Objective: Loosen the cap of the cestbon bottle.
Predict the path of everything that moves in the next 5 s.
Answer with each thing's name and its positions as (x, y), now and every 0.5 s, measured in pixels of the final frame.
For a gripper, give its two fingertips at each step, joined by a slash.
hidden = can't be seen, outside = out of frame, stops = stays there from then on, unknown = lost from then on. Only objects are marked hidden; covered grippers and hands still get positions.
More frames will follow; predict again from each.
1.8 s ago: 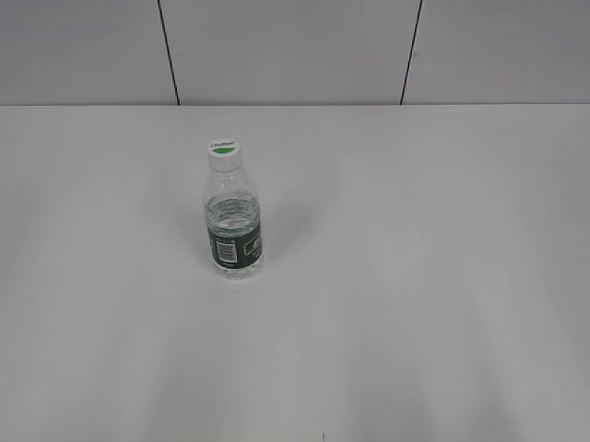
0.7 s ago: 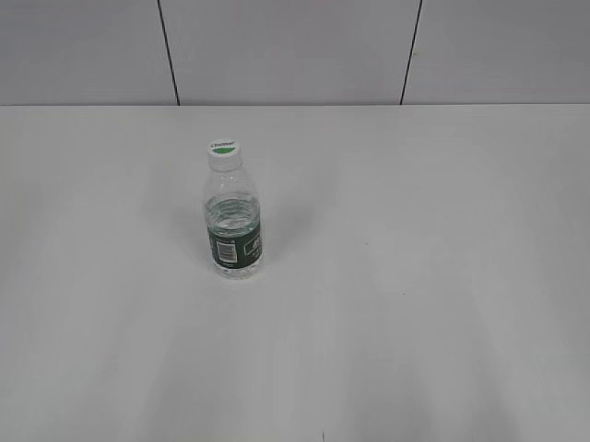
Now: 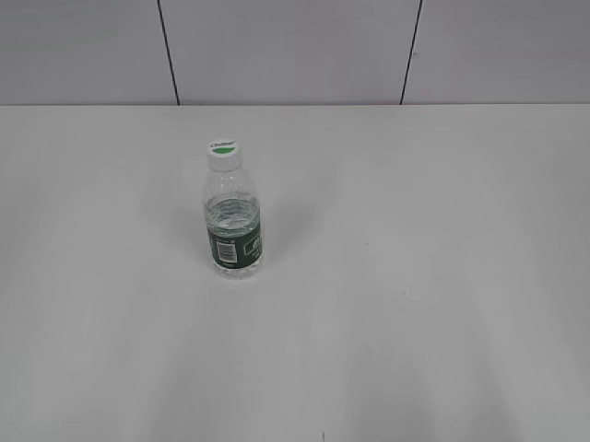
robot's left gripper: outside outside outside outside outside outside/(26, 47) (55, 147)/(89, 158) (138, 199)/(158, 229) (153, 212)/(171, 243) (172, 202)/(199, 241) (176, 240)/(203, 273)

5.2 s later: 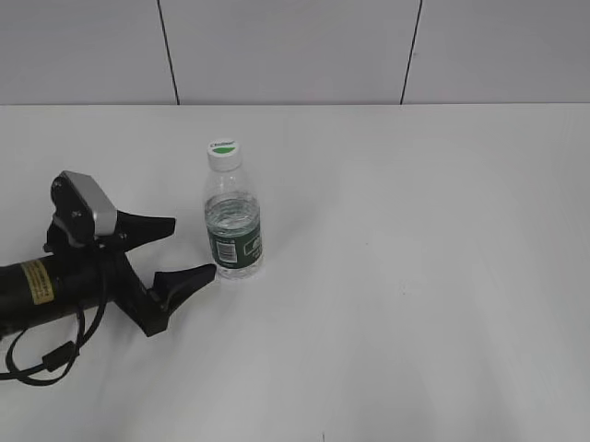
robot's left gripper: (182, 233)/(208, 266) (215, 223)/(240, 255) (228, 207)/(256, 236) (235, 202)/(263, 230) (237, 224)/(263, 251) (234, 220)/(261, 246) (236, 215)/(263, 241) (239, 210)/(266, 236) (243, 214)/(263, 233) (244, 214)/(263, 233) (253, 222)/(270, 244)

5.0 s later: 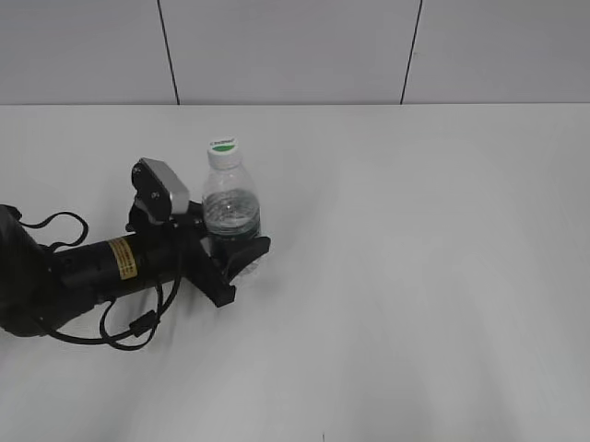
clear water bottle with green label and white cap: (231, 212) (254, 237) (268, 241) (277, 236) (285, 236) (292, 237) (293, 239) stops
robot's left gripper: (250, 220)/(267, 240) (277, 241)/(286, 272) (290, 251)/(299, 283) (300, 244)/(312, 272) (309, 243)/(322, 270) (312, 248)/(324, 276) (313, 250)/(325, 279) stops

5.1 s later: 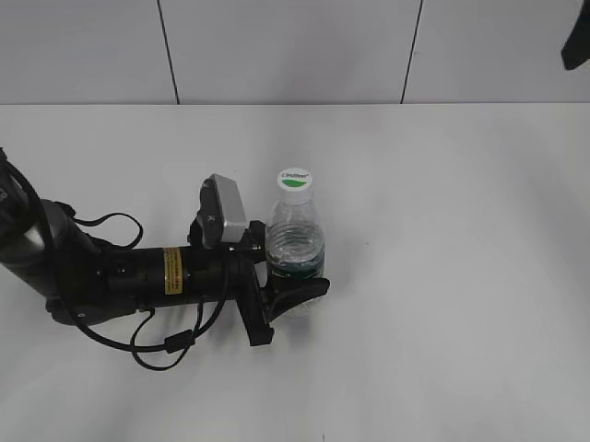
robot's right gripper: (569, 67)/outside (472, 85)/(526, 78) (355, 118)/(407, 104) (300, 136)/(360, 133) (261, 155)/(325, 153) (263, 168)/(324, 157) (262, 188)/(316, 176) (271, 190)/(308, 180) (276, 190)/(303, 180) (274, 196)/(292, 178) (278, 200)/(281, 176)

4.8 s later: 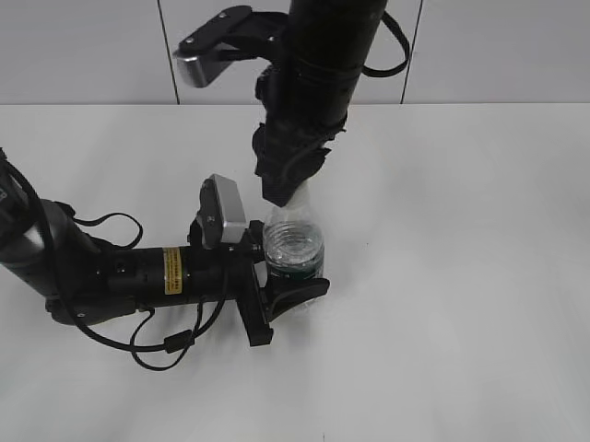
robot's right gripper: (276, 198)/(286, 177) (283, 200)/(279, 175) (289, 198)/(281, 174) (287, 210)/(284, 164) (269, 168)/(316, 142) (264, 159)/(322, 145) (259, 183)/(315, 169) (264, 186)/(311, 172) (267, 192)/(304, 180) (273, 191)/(300, 181) (280, 195)/(297, 177)

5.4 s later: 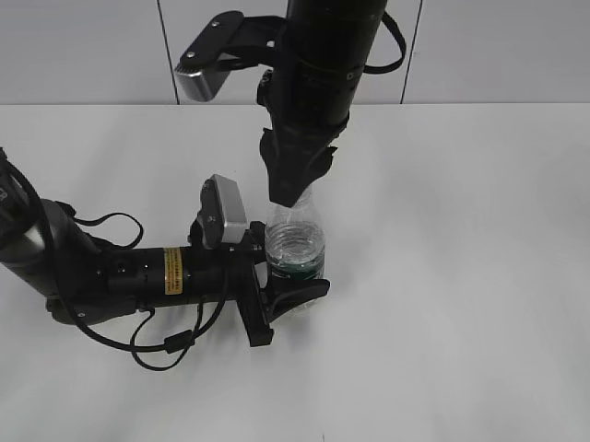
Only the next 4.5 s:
robot's right gripper: (285, 198)/(290, 175) (289, 199)/(286, 174) (291, 198)/(286, 174) (293, 207)/(290, 163) (273, 192)/(295, 153) (264, 162)/(312, 140) (263, 155)/(319, 144) (263, 169)/(320, 157) (271, 187)/(324, 173) (277, 193)/(317, 181)

